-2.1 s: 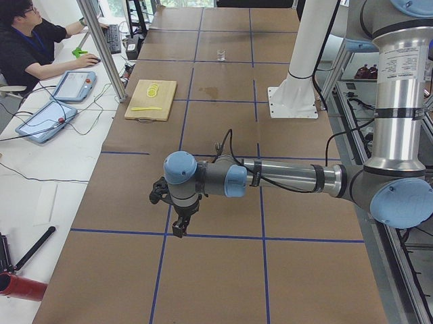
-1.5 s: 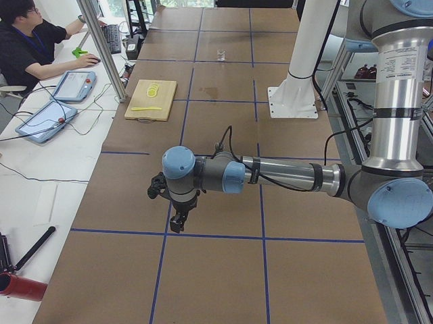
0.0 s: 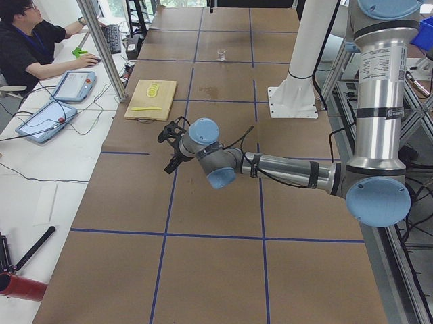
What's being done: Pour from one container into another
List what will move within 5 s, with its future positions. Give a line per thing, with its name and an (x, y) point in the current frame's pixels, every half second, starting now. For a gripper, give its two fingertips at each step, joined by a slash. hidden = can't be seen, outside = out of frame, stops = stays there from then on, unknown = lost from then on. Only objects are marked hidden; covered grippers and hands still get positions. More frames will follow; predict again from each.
robot's left gripper: (167, 171)/(181, 155) (185, 152)/(194, 137) (199, 146)/(206, 130) (208, 145)/(213, 130) (213, 153)/(218, 138) (216, 160)/(220, 145) (215, 161)/(219, 147) (213, 159)/(216, 150) (213, 158)/(215, 151) stops

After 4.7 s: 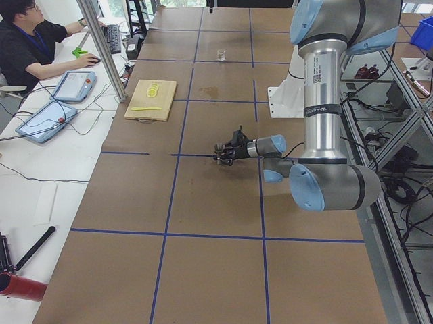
steel jigger: (219, 153) (217, 150) (221, 142) (222, 131) (220, 117) (213, 100) (207, 84) (209, 77) (210, 74) stops
robot's left gripper: (213, 159)/(215, 153) (214, 155)/(214, 152) (214, 148)/(215, 145) (218, 138)/(221, 136) (217, 121)/(221, 120) (212, 104)/(215, 104) (204, 86)/(207, 85) (203, 81)/(207, 81) (207, 79)/(211, 79) stops
robot's right gripper: (212, 14)/(209, 9) (212, 14)/(209, 9) (212, 14)/(209, 9) (211, 14)/(209, 9) (211, 14)/(208, 9) (209, 14)/(206, 8) (207, 16)/(205, 11) (209, 28)/(208, 22) (217, 31)/(214, 26) (222, 40)/(220, 33) (223, 43)/(222, 37)

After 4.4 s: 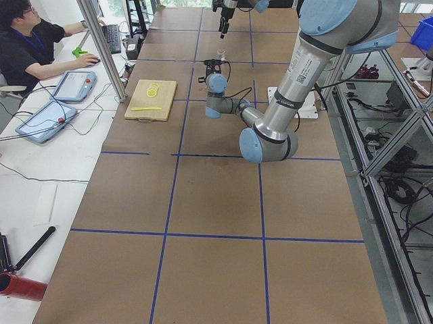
robot's right gripper: (221, 39)/(219, 32) (223, 43)/(222, 36) (223, 46)/(221, 38) (222, 50)/(221, 42) (222, 51)/(222, 43) (223, 54)/(222, 46) (222, 58)/(222, 50) (221, 61)/(221, 53) stops

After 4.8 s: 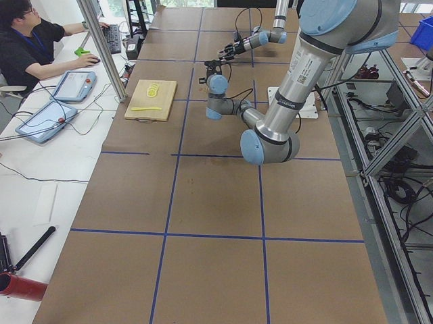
small clear glass cup: (221, 55) (221, 55) (221, 54) (220, 52) (217, 49) (214, 47) (213, 49) (214, 53) (214, 57) stops
robot's right gripper: (220, 60)/(219, 55) (219, 59)/(219, 55) (219, 59)/(219, 54) (219, 58)/(218, 53) (216, 52)/(214, 47) (213, 50)/(211, 45) (209, 56)/(207, 50) (210, 61)/(207, 54) (213, 65)/(210, 57) stops

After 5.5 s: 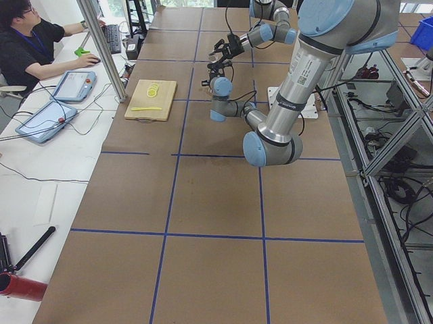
robot's right gripper: (211, 65)/(208, 57) (211, 65)/(208, 57) (210, 65)/(207, 57) (209, 64)/(206, 55) (208, 62)/(205, 53) (208, 61)/(205, 52) stops

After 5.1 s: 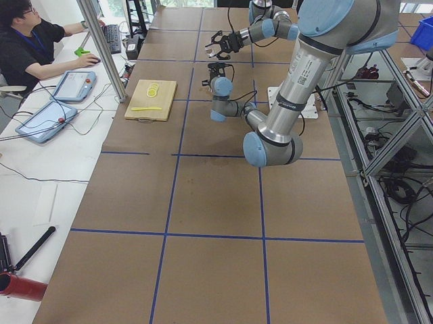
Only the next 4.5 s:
steel jigger: (213, 76) (213, 76) (213, 76) (213, 78) (212, 85) (210, 100) (208, 114) (204, 129) (208, 138) (213, 146)
small clear glass cup: (209, 51) (208, 51) (207, 52) (203, 48) stops
robot's left gripper: (210, 82)/(214, 82) (210, 82)/(214, 82) (210, 82)/(213, 82) (210, 82)/(213, 82) (209, 87)/(213, 86) (209, 98)/(212, 98) (207, 119)/(211, 118) (201, 131)/(205, 129) (202, 140)/(205, 137) (209, 148)/(211, 145)
robot's right gripper: (208, 58)/(204, 49) (208, 59)/(205, 50) (204, 57)/(201, 49) (199, 52)/(197, 44) stops

